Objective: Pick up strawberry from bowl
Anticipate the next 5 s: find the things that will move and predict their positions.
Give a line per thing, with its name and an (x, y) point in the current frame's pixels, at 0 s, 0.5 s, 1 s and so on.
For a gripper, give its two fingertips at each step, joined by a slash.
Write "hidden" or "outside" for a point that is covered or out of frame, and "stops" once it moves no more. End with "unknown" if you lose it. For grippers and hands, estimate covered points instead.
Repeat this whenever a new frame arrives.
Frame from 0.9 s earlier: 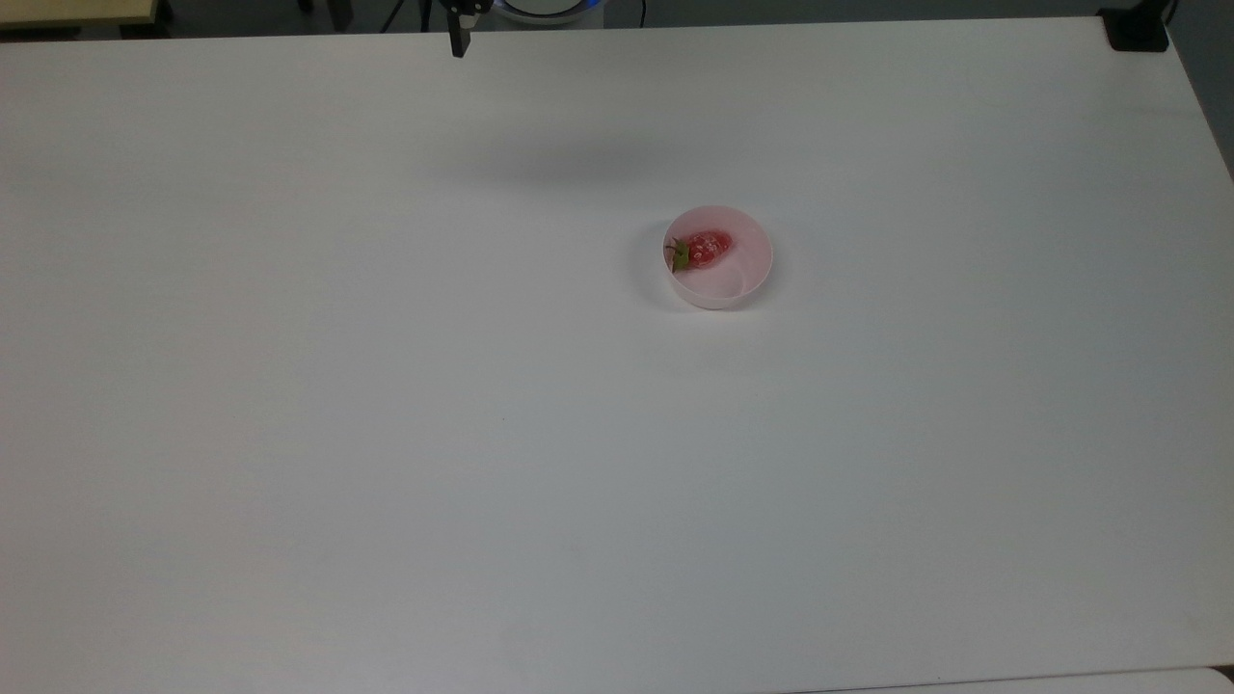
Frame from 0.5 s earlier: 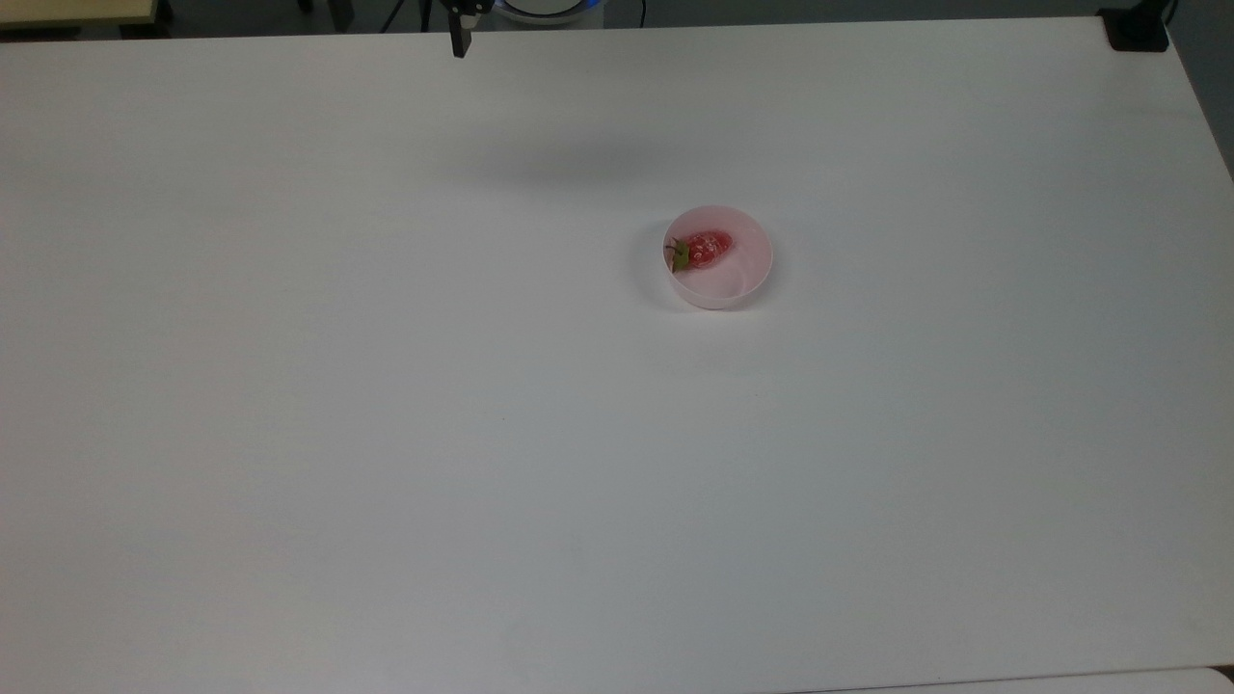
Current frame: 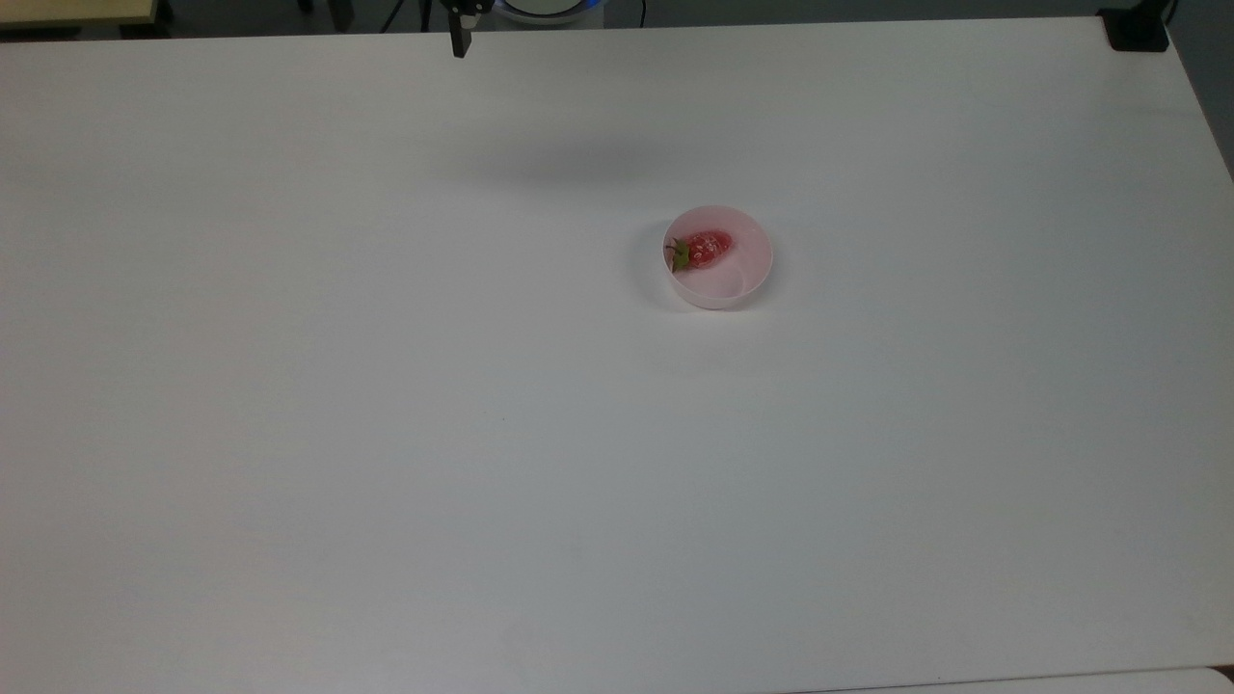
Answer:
red strawberry: (700, 251) (700, 251) (700, 251) (700, 251) (700, 251) (700, 251) (703, 253) (712, 264) (720, 264) (695, 225) (619, 216)
black robot gripper: (341, 29)/(459, 56) (354, 52)/(476, 65) (491, 133)/(595, 131) (597, 167)/(678, 198) (668, 203)/(725, 250) (693, 232)/(736, 278) (689, 245)/(733, 292) (693, 258)/(731, 292) (697, 258)/(733, 285) (670, 223)/(711, 242) (591, 219)/(636, 228)

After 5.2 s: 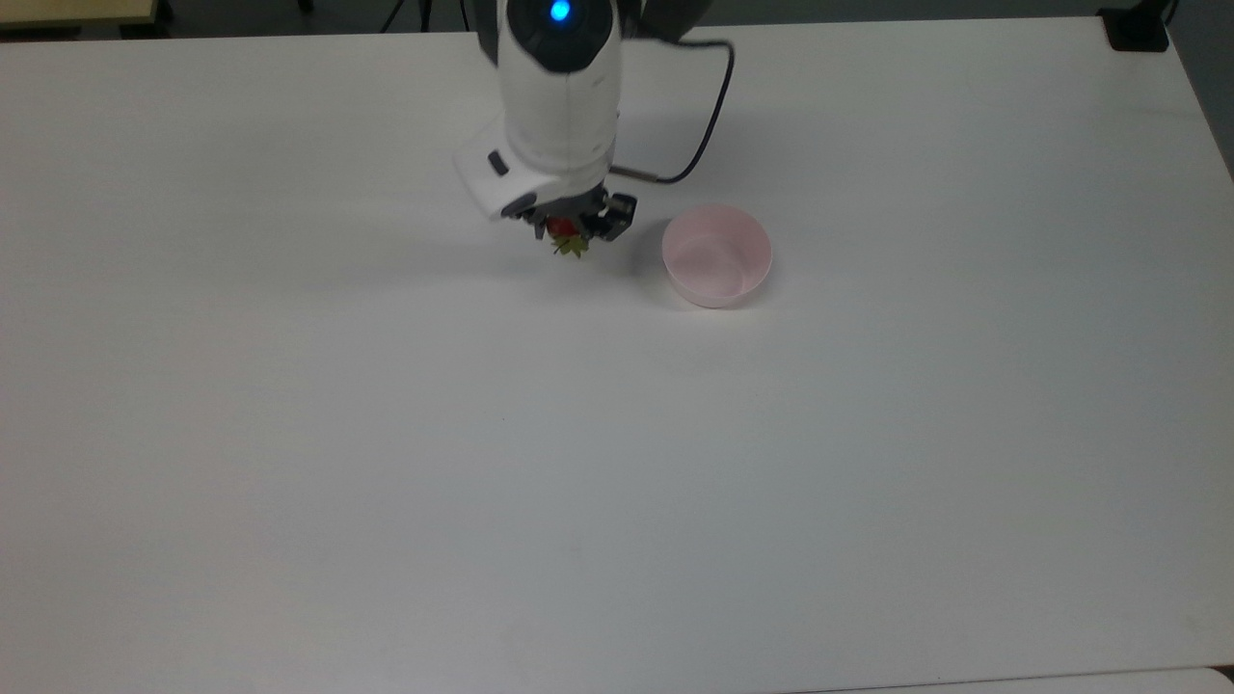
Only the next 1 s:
red strawberry: (567, 233) (574, 258) (581, 261)
black robot gripper: (540, 237)/(584, 245) (530, 253)/(599, 269) (498, 191)/(594, 217)

